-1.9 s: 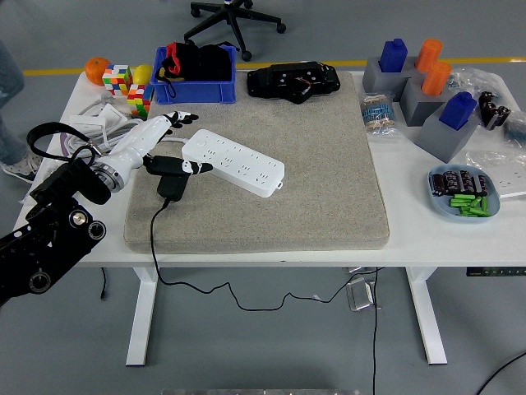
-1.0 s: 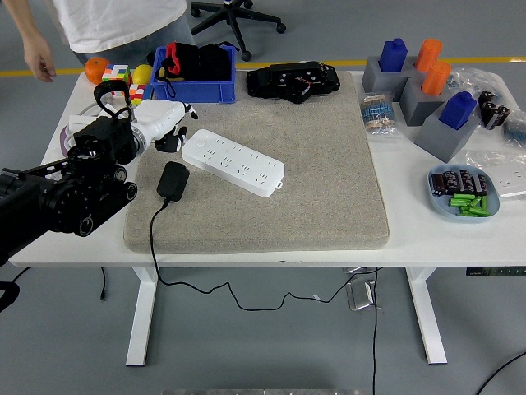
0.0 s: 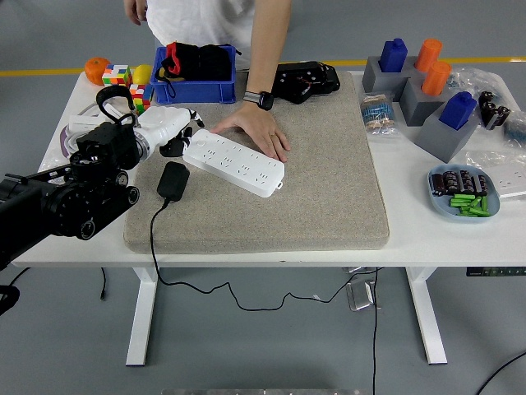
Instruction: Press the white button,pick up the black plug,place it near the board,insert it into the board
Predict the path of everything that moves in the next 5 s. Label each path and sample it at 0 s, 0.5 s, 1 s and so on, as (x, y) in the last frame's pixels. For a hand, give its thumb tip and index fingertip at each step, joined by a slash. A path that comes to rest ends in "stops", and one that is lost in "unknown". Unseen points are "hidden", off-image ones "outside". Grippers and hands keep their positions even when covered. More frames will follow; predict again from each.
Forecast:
black plug: (173, 181) (173, 181) (173, 181) (173, 181) (175, 200) (175, 207) stops
white power strip: (233, 163) (233, 166) (233, 171) (233, 171) (234, 189) (234, 195) stops
white and black robot hand: (191, 128)/(203, 127) (189, 134)/(201, 132) (187, 141)/(198, 138) (187, 147)/(198, 146) (189, 147)/(200, 145) (193, 156)/(204, 156) (194, 165)/(204, 169) (191, 166)/(201, 174) (191, 166)/(201, 174) (194, 149)/(204, 154) (182, 169)/(193, 152)
human hand with watch on the right: (211, 132)/(275, 161) (210, 135)/(273, 162) (219, 126)/(282, 167) (330, 71)/(355, 76) (335, 81)/(361, 86) (291, 133)/(330, 147) (246, 179)/(297, 204) (241, 181)/(293, 211) (242, 181)/(293, 211) (239, 176)/(293, 210) (224, 165)/(283, 196)
human hand on the left: (143, 19)/(139, 25) (152, 25)/(148, 31) (159, 48)/(154, 59) (159, 67)/(141, 67) (160, 77)/(141, 77) stops

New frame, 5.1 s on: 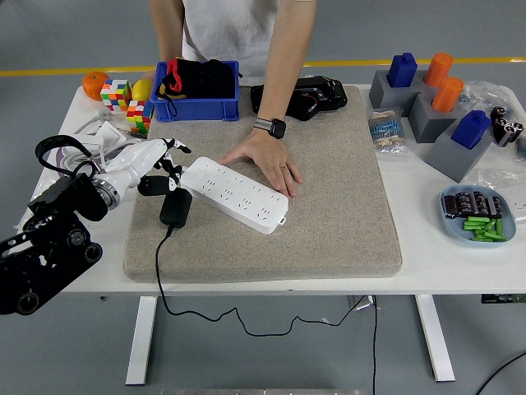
black plug: (175, 207) (175, 207) (175, 207) (175, 207) (177, 207) (181, 202) (190, 188) (206, 185) (204, 185) (196, 187) (196, 190)
white and black robot hand: (179, 174)/(191, 152) (205, 211)/(179, 168) (196, 219)/(171, 167) (196, 222)/(176, 173) (194, 225)/(181, 184) (194, 220)/(184, 180) (203, 205)/(194, 165) (217, 203)/(214, 163) (214, 204)/(212, 164) (206, 205)/(204, 167) (206, 208)/(204, 170)
human hand with watch on the right: (220, 163)/(281, 193) (223, 165)/(283, 194) (224, 166)/(283, 195) (226, 167)/(283, 195) (226, 167)/(284, 195) (227, 167)/(284, 195) (227, 167)/(284, 195) (228, 168)/(284, 195) (228, 168)/(283, 195) (228, 169)/(282, 196) (230, 173)/(281, 197)

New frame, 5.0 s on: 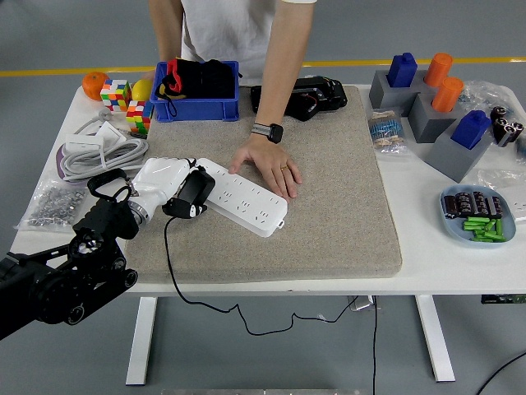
white and black robot hand: (206, 208)/(204, 170) (210, 208)/(206, 167) (228, 207)/(214, 157) (230, 205)/(213, 151) (222, 223)/(208, 168) (223, 227)/(208, 177) (230, 226)/(216, 179) (226, 215)/(215, 171) (193, 169)/(186, 126) (132, 130)/(104, 100) (76, 127)/(43, 102)
human hand with watch on the right: (230, 173)/(281, 197) (230, 173)/(281, 197) (231, 173)/(281, 197) (231, 173)/(281, 197) (231, 174)/(281, 197) (232, 174)/(282, 197) (232, 174)/(282, 197) (234, 171)/(282, 195) (238, 161)/(279, 185) outside outside
human hand on the left: (160, 81)/(141, 81) (160, 81)/(141, 81) (160, 81)/(141, 81) (160, 81)/(141, 81) (161, 81)/(142, 81) (161, 81)/(142, 81) (161, 81)/(142, 81) (157, 71)/(141, 72) (138, 30)/(131, 36) outside outside

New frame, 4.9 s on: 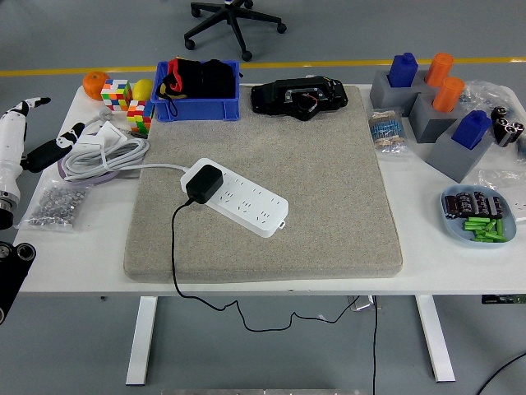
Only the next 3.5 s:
white and black robot hand: (83, 125)/(50, 100) (47, 133)/(14, 110) (34, 133)/(1, 112) (37, 128)/(3, 108) (35, 128)/(2, 106) (38, 126)/(5, 104) (35, 123)/(2, 100) (34, 121)/(2, 98)

